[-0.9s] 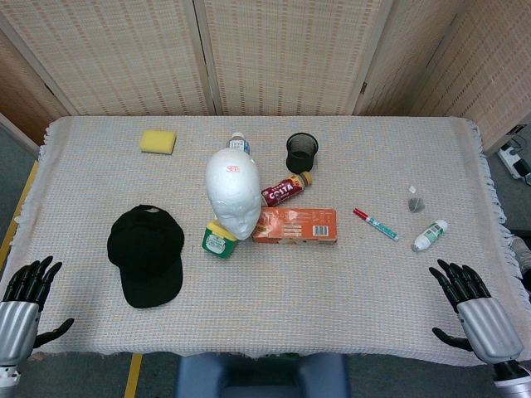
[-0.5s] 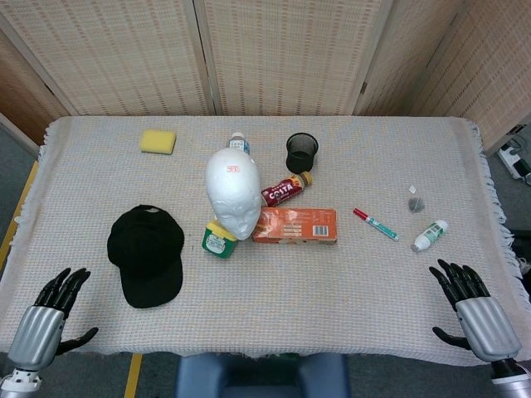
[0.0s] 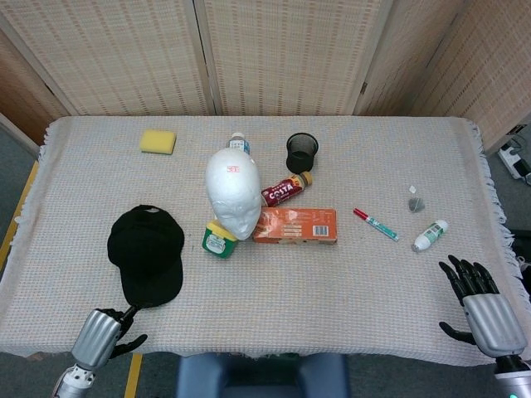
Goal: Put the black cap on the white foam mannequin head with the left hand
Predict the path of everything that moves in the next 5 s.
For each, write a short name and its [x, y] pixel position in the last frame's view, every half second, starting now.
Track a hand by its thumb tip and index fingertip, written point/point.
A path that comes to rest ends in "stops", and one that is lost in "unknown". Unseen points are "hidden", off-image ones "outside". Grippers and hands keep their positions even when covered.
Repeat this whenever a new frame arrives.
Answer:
black baseball cap: [147, 254] [147, 254] [147, 254] [147, 254] [146, 253] [139, 246] [124, 222] [113, 191] [174, 139] [236, 163] [237, 192]
left robot hand: [147, 336]/[139, 306] [165, 325]/[170, 300] [168, 315]/[174, 295] [164, 307]/[167, 288] [152, 303]/[152, 284] [137, 289]/[137, 272] [116, 260]/[115, 248] [105, 228]/[101, 220] [163, 182]/[159, 173] [222, 207]/[225, 198] [230, 240]/[232, 232]
right robot hand: [440, 323]/[440, 263] [450, 321]/[453, 260] [451, 324]/[454, 262] [450, 328]/[451, 265] [448, 332]/[447, 267] [447, 334]/[444, 270] [446, 337]/[443, 272] [449, 337]/[447, 271] [453, 333]/[453, 267] [459, 327]/[463, 260] [459, 329]/[463, 262]

